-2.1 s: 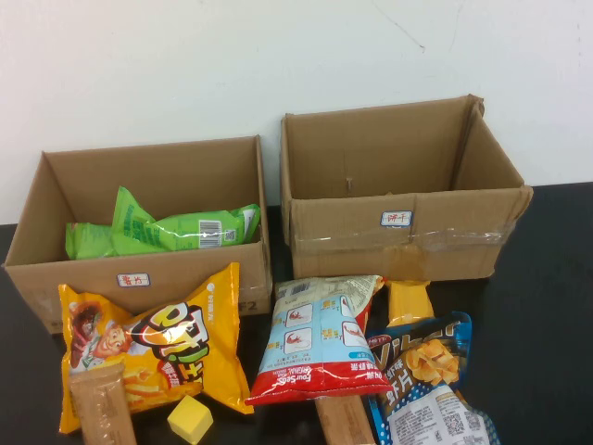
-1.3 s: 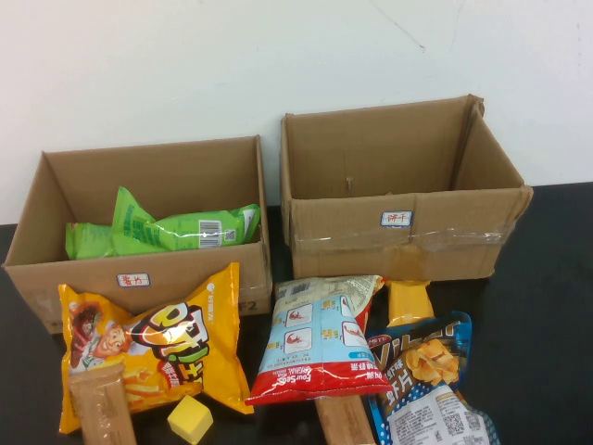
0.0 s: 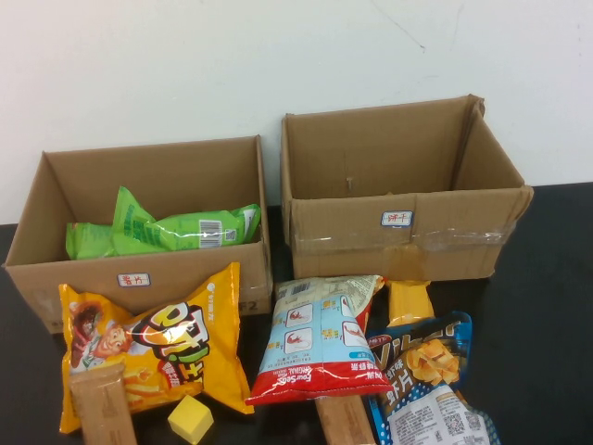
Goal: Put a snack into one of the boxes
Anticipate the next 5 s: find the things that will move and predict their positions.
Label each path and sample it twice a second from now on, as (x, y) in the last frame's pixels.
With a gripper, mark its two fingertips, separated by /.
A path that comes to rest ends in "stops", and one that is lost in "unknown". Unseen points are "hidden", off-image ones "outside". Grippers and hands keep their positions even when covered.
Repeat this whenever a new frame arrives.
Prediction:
brown biscuit packet: (104, 414) (104, 414) (104, 414) (104, 414) (104, 414) (104, 414) (105, 415) (111, 419) (125, 431) (136, 441) (138, 441)
robot's left gripper: outside outside (5, 403)/(5, 403) (7, 407)/(30, 407) (70, 395)/(139, 393) (67, 432)/(126, 423) (75, 405)/(132, 398) (81, 415)/(139, 408) (103, 410)/(116, 409) outside outside

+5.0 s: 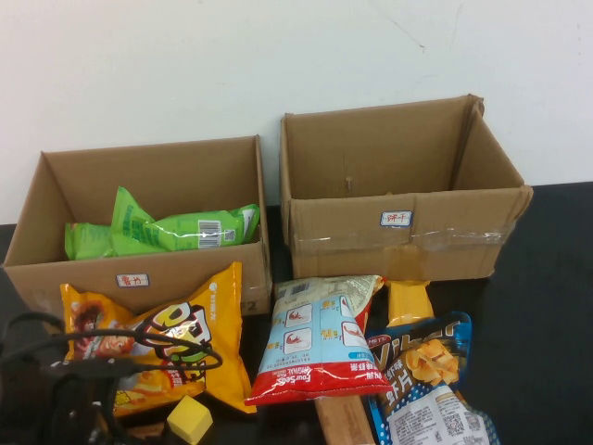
brown biscuit packet: (138, 441) (138, 441) (138, 408) (171, 256) (287, 94) (331, 182) hidden hidden hidden hidden hidden
robot's left gripper: outside outside outside (142, 236)/(186, 242) (297, 80)/(333, 85) (288, 126)/(336, 124) (209, 235)/(253, 242) (209, 305)/(253, 328) (200, 299)/(239, 328) (181, 286)/(227, 316) (195, 275)/(240, 305)

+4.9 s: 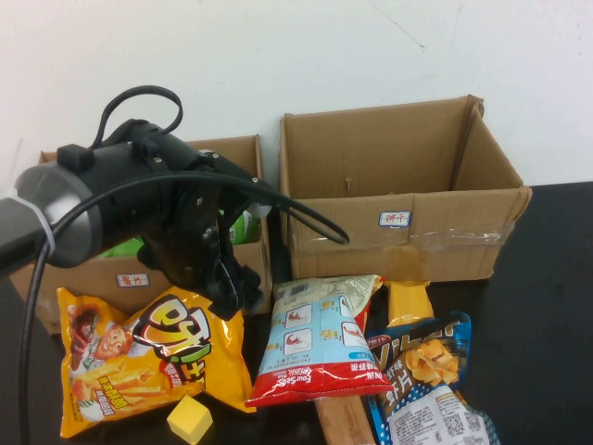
orange potato chip bag: (155, 351) (155, 351) (155, 352) (152, 354) (143, 359) (149, 358) (158, 283) (145, 150) (140, 94) (156, 142) (165, 172)
red and light blue prawn cracker bag: (319, 341) (319, 341) (319, 341) (319, 341) (319, 341) (323, 341) (336, 343) stops
robot's left gripper: (191, 280)/(237, 310) (209, 269)/(251, 311) (199, 272)/(236, 317) (198, 291)/(235, 334) (171, 300)/(213, 337) (208, 333)/(210, 334) (208, 250)/(209, 250) (172, 93)/(172, 94) (128, 54)/(129, 54) (153, 118)/(153, 118) (158, 112)/(183, 113)

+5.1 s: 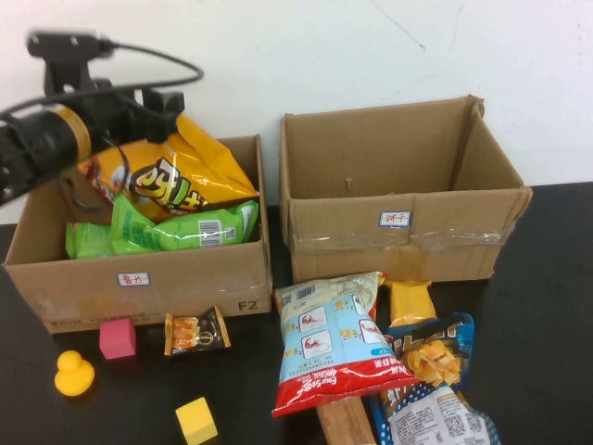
robot's left gripper: (142, 93)/(184, 97) (120, 84)/(135, 88) (67, 194)/(68, 194) outside outside outside outside outside stops

